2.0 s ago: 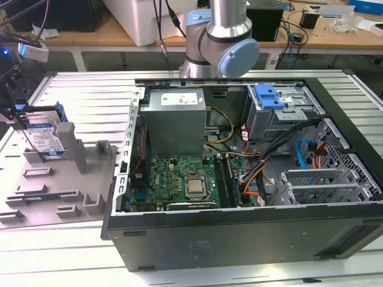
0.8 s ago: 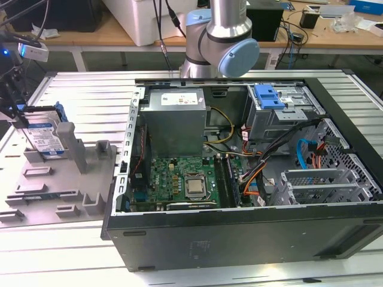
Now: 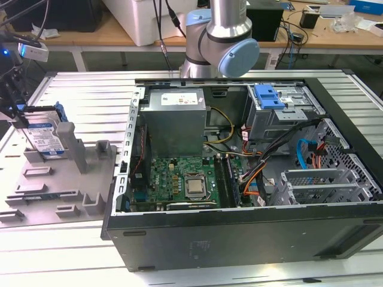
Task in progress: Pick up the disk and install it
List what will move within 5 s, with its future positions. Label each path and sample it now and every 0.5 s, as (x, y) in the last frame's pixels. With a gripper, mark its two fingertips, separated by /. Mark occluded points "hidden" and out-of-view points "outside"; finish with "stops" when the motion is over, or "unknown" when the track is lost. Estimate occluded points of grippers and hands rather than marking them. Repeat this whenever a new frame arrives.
hard disk in blue caddy: (45, 133) (45, 132) (45, 131) (44, 130) (43, 129) (41, 126) (39, 122) (37, 118) (34, 114) (32, 110) (29, 106)
gripper: (28, 122)/(24, 131) (28, 122)/(24, 131) (28, 122)/(24, 130) (27, 120)/(22, 128) (25, 118)/(21, 126) (23, 114)/(18, 123) (21, 111)/(16, 119) (18, 107)/(13, 115) (15, 102)/(9, 110) (11, 98)/(6, 106) (9, 93)/(3, 101)

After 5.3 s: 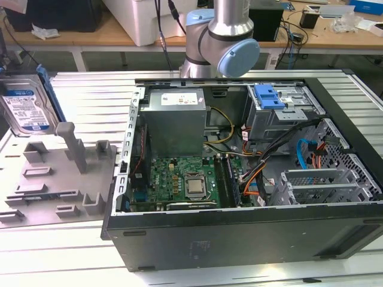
hard disk in blue caddy: (28, 104) (24, 97) (20, 90) (17, 83) (13, 76) (13, 72) (16, 68) (19, 66) (22, 65) (26, 65) (31, 66)
gripper: (6, 90)/(0, 98) (1, 82)/outside outside outside outside outside outside outside outside outside (4, 48)/outside

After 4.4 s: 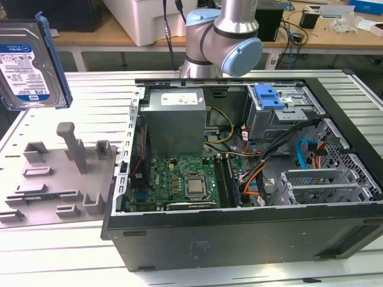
hard disk in blue caddy: (25, 65) (30, 66) (37, 67) (45, 68) (51, 68) (59, 68) (67, 68) (75, 68) (82, 68) (89, 68) (95, 68)
gripper: outside (3, 48)/outside (9, 49)/(1, 56) (19, 49)/(12, 57) (26, 49)/(20, 57) (34, 49)/(27, 57) (41, 48)/(35, 56) (49, 47)/(43, 56) (56, 46)/(51, 55) (63, 46)/(57, 54) (71, 46)/(67, 55)

